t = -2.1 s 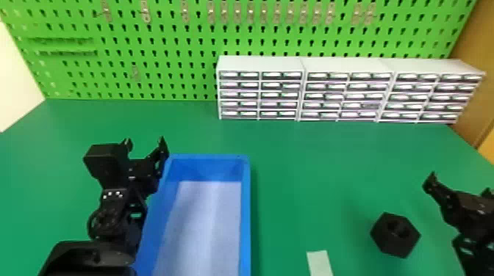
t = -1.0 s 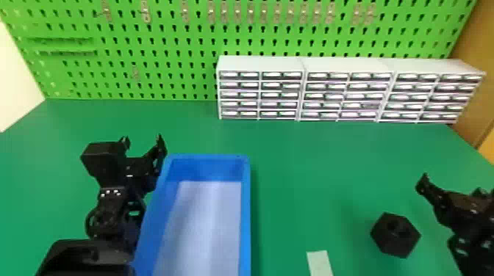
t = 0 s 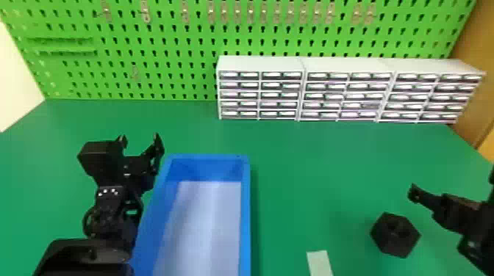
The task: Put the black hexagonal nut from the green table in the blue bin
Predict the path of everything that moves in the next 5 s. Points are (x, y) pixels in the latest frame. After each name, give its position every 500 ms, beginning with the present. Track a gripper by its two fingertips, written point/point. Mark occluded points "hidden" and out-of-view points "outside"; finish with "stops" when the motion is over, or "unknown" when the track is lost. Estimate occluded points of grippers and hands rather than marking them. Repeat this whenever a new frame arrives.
robot's right gripper: (412, 188)/(458, 200) (405, 199)/(450, 212) (399, 209)/(444, 220) (398, 214)/(443, 225) (398, 214)/(443, 224) (395, 216)/(440, 225) (393, 217)/(438, 226) (392, 217)/(437, 226) (384, 215)/(427, 222) (374, 213)/(415, 218) (368, 213)/(408, 218)

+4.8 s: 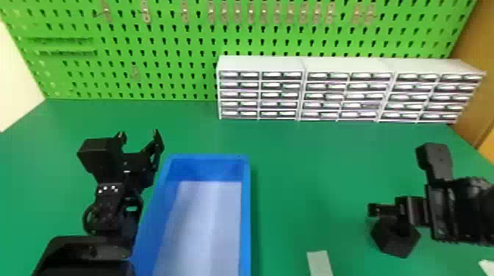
black hexagonal nut: (395, 235) (395, 235) (394, 235) (396, 237) (395, 238) (391, 236) (391, 233) (395, 213) (400, 189) (396, 161) (373, 144)
robot's right gripper: (370, 212)/(410, 217) (366, 218)/(406, 222) (361, 222)/(400, 226) (357, 227)/(396, 231) (360, 235)/(384, 238) (365, 238)/(375, 239) (364, 233)/(374, 235) (378, 205)/(386, 207) (380, 181)/(387, 183) (374, 151)/(381, 153) (352, 137)/(359, 138)

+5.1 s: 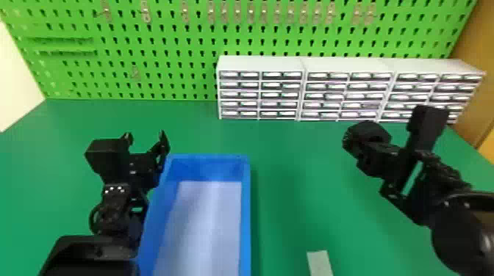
black hexagonal nut: (367, 141) (337, 138) (302, 140) (271, 147) (251, 160) (230, 172) (216, 187) (219, 194) (222, 197) (214, 210) (206, 222)
robot's left gripper: (131, 133)/(160, 131) (124, 133)/(154, 131) (117, 132)/(148, 130) (118, 131)/(148, 129) stops
robot's right gripper: (345, 135)/(351, 136) (315, 135)/(321, 135) (280, 139)/(287, 138) (251, 148)/(257, 146) (224, 164)/(230, 162) (208, 174)/(215, 172) (196, 192)/(202, 189) (192, 200)/(213, 190) (191, 209)/(215, 194) (202, 223)/(227, 206) (222, 199)/(247, 187)

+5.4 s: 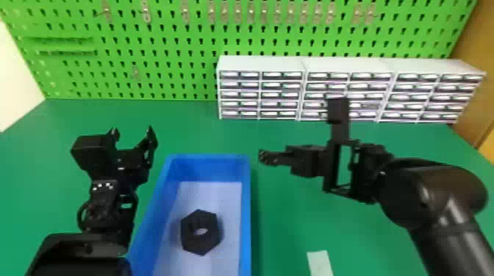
robot's left gripper: (117, 129)/(148, 126) (119, 129)/(149, 127) (121, 130)/(151, 128) (123, 134)/(153, 132) (127, 138)/(157, 136) stops
robot's right gripper: (258, 154)/(283, 150) (303, 127)/(331, 127) (343, 124)/(378, 128) (370, 138)/(411, 146) (367, 148)/(410, 154) (367, 151)/(410, 156) stops

